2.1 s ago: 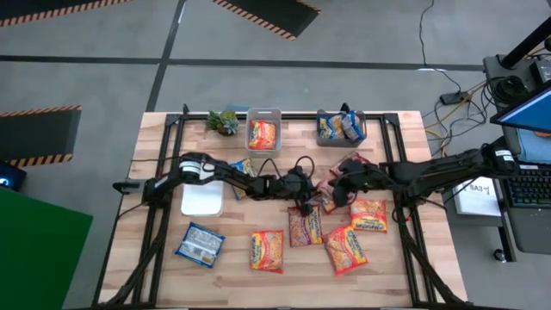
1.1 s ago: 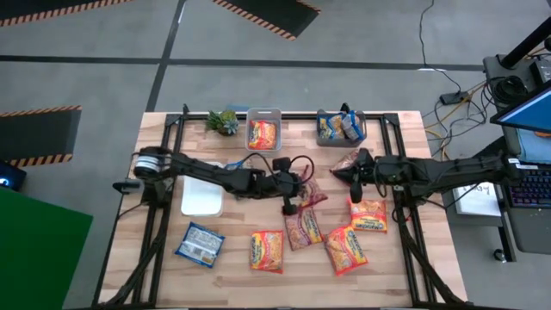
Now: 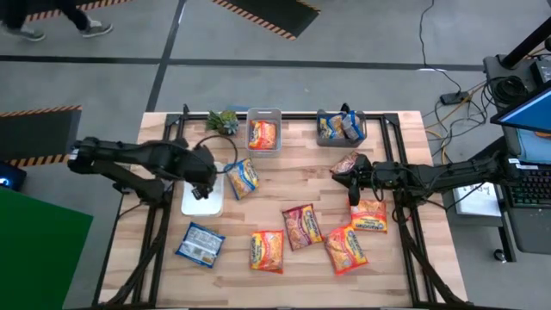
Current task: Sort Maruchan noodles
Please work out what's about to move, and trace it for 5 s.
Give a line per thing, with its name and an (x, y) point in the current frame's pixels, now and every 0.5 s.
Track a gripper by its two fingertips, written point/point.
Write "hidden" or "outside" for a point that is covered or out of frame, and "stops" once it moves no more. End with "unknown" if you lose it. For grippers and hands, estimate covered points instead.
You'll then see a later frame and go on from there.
blue noodle packet: (242, 178) (242, 178) (242, 178) (242, 178) hidden (242, 178) (242, 178) (243, 178) (258, 183) (278, 192) (276, 193)
robot's left gripper: (201, 169)/(201, 169) (189, 183)/(189, 184) (192, 186)/(194, 192) (227, 173)/(230, 182) (253, 180)/(254, 187) (247, 182)/(249, 187) (248, 180)/(250, 184) (247, 175)/(249, 179) (271, 190)/(272, 194) (277, 187)/(277, 192) (264, 192)/(264, 196)
robot's right gripper: (333, 176)/(333, 176) (333, 177)/(333, 177) (333, 177)/(333, 177) (331, 183)/(331, 183) (327, 189)/(327, 189) (324, 188)/(324, 188) (324, 188)/(324, 188) (324, 188)/(324, 188) (324, 187)/(324, 187) (323, 186)/(324, 184) (308, 185)/(312, 179)

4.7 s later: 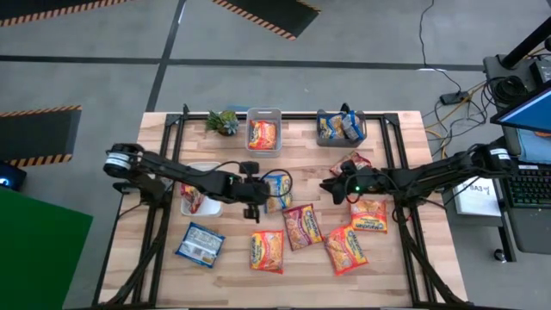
blue noodle packet: (276, 193) (276, 193) (276, 192) (276, 193) (275, 194) (274, 197) (285, 187) (287, 169) (293, 152) (310, 131) (327, 110)
robot's left gripper: (263, 186)/(263, 191) (265, 193)/(265, 197) (268, 193)/(269, 197) (267, 193)/(267, 197) (267, 193)/(268, 197) (263, 191)/(263, 195) (266, 167)/(267, 172) (260, 162)/(261, 167) stops
robot's right gripper: (319, 184)/(322, 181) (298, 183)/(305, 177) (289, 184)/(297, 178) (279, 192)/(284, 185) (274, 192)/(278, 187) (278, 191)/(279, 191) (288, 182)/(288, 182) (290, 170)/(290, 170) (303, 142)/(303, 142) (338, 115)/(338, 115) (326, 113)/(327, 112)

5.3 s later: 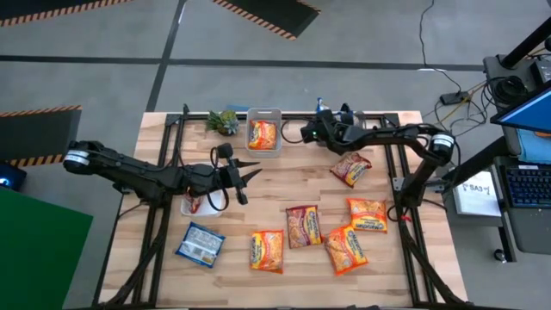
dark red noodle packet: (304, 226) (304, 226) (304, 226) (294, 216) (285, 205) (280, 198) stops
robot's left gripper: (260, 163)/(261, 168) (260, 163)/(261, 168) (260, 163)/(261, 168) (260, 163)/(261, 168) (258, 167)/(259, 172) (259, 171)/(260, 175) (268, 176)/(273, 185) (266, 175)/(273, 186) (262, 175)/(271, 184) (263, 181)/(272, 190) (270, 189)/(274, 194)
robot's right gripper: (319, 120)/(323, 119) (315, 124)/(324, 121) (307, 192)/(311, 187) (307, 222)/(307, 222) (286, 192)/(286, 192) (295, 199)/(295, 199) (296, 197)/(296, 196) (291, 201)/(291, 201) stops

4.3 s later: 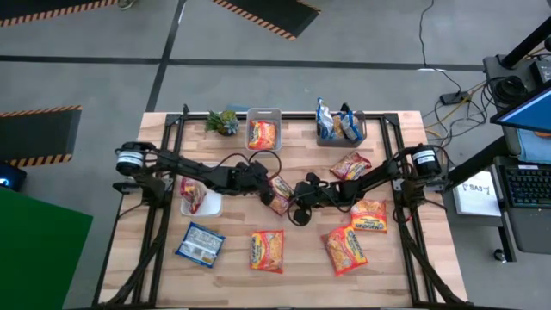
dark red noodle packet: (278, 195) (279, 198) (279, 200) (276, 193) (239, 172) (197, 172) (199, 186) (201, 188) stops
robot's left gripper: (261, 177)/(271, 186) (268, 186)/(275, 195) (272, 191)/(273, 191) (274, 186)/(274, 186) (244, 168)/(244, 168) (201, 161)/(202, 162) (198, 176)/(199, 177) (200, 174)/(206, 181) (284, 180)/(284, 189) (296, 188)/(296, 191) (295, 185)/(295, 188)
robot's right gripper: (291, 200)/(291, 200) (291, 201)/(291, 201) (291, 200)/(291, 199) (301, 188)/(301, 188) (316, 180)/(316, 180) (316, 182)/(316, 182) (316, 182)/(316, 182) (316, 184)/(316, 184) (316, 197)/(316, 196) (321, 197)/(321, 197) (325, 189)/(325, 189)

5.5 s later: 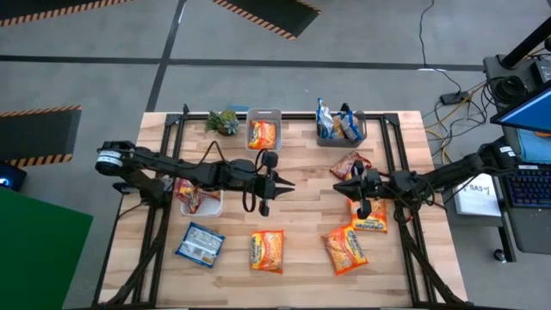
robot's right gripper: (334, 186)/(334, 186) (338, 184)/(338, 184) (342, 182)/(342, 182) (343, 180)/(343, 180) (344, 178)/(344, 178) (352, 170)/(352, 170) (345, 176)/(345, 176) (361, 170)/(362, 170) (352, 180)/(362, 176) (348, 176)/(361, 174) (349, 172)/(361, 171)

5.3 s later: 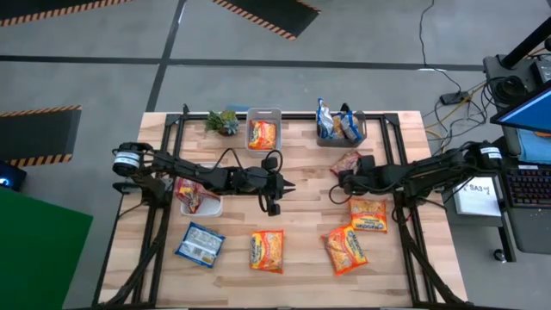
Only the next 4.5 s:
dark red noodle packet: (350, 167) (345, 167) (345, 166) (342, 168) (334, 173) (325, 180) (318, 187) (314, 191) stops
robot's right gripper: (347, 173)/(359, 171) (344, 172)/(353, 171) (347, 172)/(350, 171) (347, 172)/(348, 171) (340, 176)/(341, 176) (327, 187)/(328, 186) (320, 196)/(321, 195) stops

